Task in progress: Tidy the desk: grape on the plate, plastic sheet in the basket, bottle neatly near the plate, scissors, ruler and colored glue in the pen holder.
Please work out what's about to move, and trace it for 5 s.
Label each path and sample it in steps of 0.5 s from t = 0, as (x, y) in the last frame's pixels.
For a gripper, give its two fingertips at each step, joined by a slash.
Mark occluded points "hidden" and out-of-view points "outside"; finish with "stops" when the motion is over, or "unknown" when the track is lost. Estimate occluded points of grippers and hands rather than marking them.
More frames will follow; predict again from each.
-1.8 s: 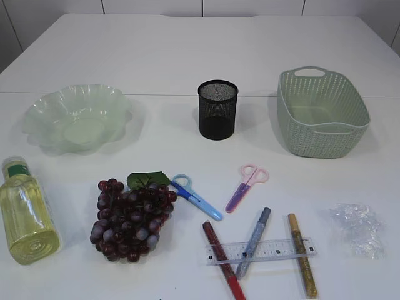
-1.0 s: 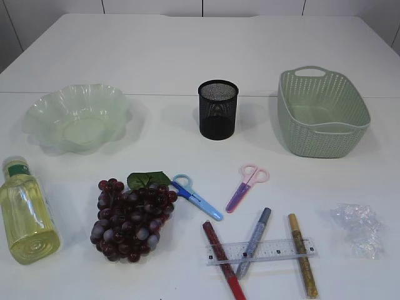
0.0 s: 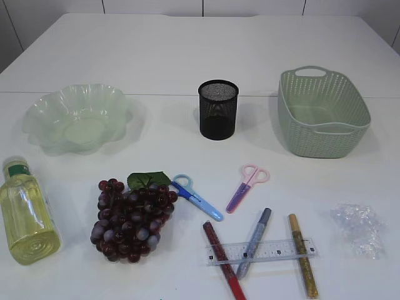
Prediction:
bunch of dark purple grapes: (132, 217) (132, 217) (132, 217) (132, 217) (132, 217) (132, 217) (130, 218) (125, 221) (119, 190) (112, 139) (101, 86)
robot's left gripper: outside outside outside/(2, 165) (61, 181)/(84, 198) (118, 195)/(138, 219) (133, 207)/(153, 234) (135, 229)/(153, 255) (136, 242)/(144, 255) (135, 237)/(142, 248) (140, 190)/(147, 200) (119, 95)/(129, 101)

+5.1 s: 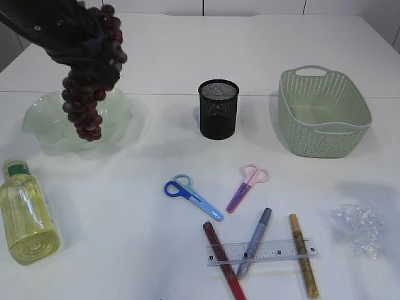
bunch of dark purple grapes: (93, 71) (66, 44) (78, 71) (80, 86) (82, 102) (84, 114) stops
robot's left gripper: (109, 79)/(120, 85) (75, 18)/(88, 22) (87, 60)/(98, 63) (80, 75)/(102, 81) (70, 73)/(100, 81) (30, 87)/(54, 93) outside/(4, 121) outside outside outside outside
robot's right gripper: outside outside outside outside outside outside outside outside (372, 219)/outside (347, 215)/(386, 211) (341, 231)/(379, 226)

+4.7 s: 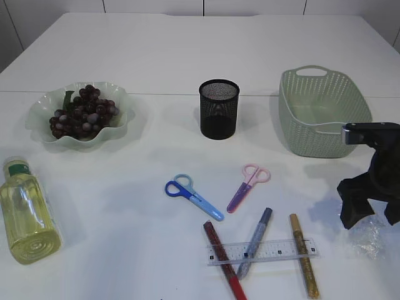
crumpled clear plastic sheet: (359, 229) (363, 229) (365, 222) (354, 172) (336, 83) (317, 105) (306, 117) stops
robot's left gripper: outside outside outside outside outside outside outside/(1, 143) outside outside/(4, 131) outside/(6, 158) outside/(36, 191)
robot's right gripper: (344, 225)/(383, 221) (340, 234)/(376, 230) (350, 233)/(366, 231) (338, 170)/(352, 170) (322, 76)/(336, 76) (301, 90)/(334, 91) (315, 110)/(348, 111) (353, 114)/(392, 115) outside outside (399, 176)/outside

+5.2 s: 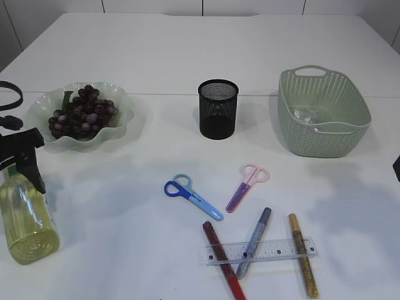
bottle of yellow tea: (28, 214) (28, 214) (28, 214) (28, 214) (25, 214) (21, 212) (11, 197) (2, 180) (0, 132) (2, 104) (24, 99)
robot's left gripper: outside/(42, 191) outside/(43, 195) (0, 225)/(48, 205) (7, 234)/(53, 214) (12, 230)/(47, 216) (8, 228)/(39, 216) outside/(22, 224) outside/(1, 210) outside outside/(6, 123) (40, 135)/(69, 143)
robot's right gripper: (399, 176)/outside (399, 175)/outside (397, 171)/outside (397, 171)/outside (397, 171)/outside (397, 170)/outside (397, 169)/outside (396, 169)/outside (394, 169)/outside stops

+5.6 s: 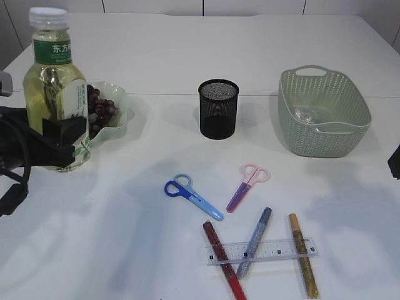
bottle of yellow tea: (57, 97) (80, 87) (101, 122) (107, 141) (100, 139) (96, 137) (93, 144) stops
robot's left gripper: (57, 115)/(85, 123) (83, 103)/(110, 112) (102, 136)/(125, 144) (106, 151)/(127, 159) (100, 152)/(121, 158) (98, 151)/(122, 159) (98, 147)/(128, 159) (94, 129)/(126, 142) (71, 54)/(109, 70) (21, 52)/(59, 56) outside/(34, 126)
robot's right gripper: (394, 172)/outside (394, 172)/outside (394, 171)/outside (394, 171)/outside (394, 171)/outside (395, 173)/outside (396, 174)/outside (395, 171)/outside (395, 171)/outside (378, 167)/outside (377, 167)/outside

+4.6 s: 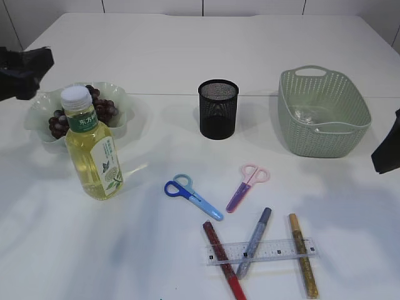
robot's left gripper: (14, 53)/(52, 55) outside/(30, 135) outside outside outside stops
robot's right gripper: (378, 167)/outside (377, 167)/outside (375, 166)/outside (361, 131)/outside (271, 115)/(309, 124) (222, 128)/(256, 140) (232, 165)/(264, 177) (234, 176)/(263, 188) (235, 170)/(263, 183) (233, 177)/(261, 189) (230, 185)/(258, 198)

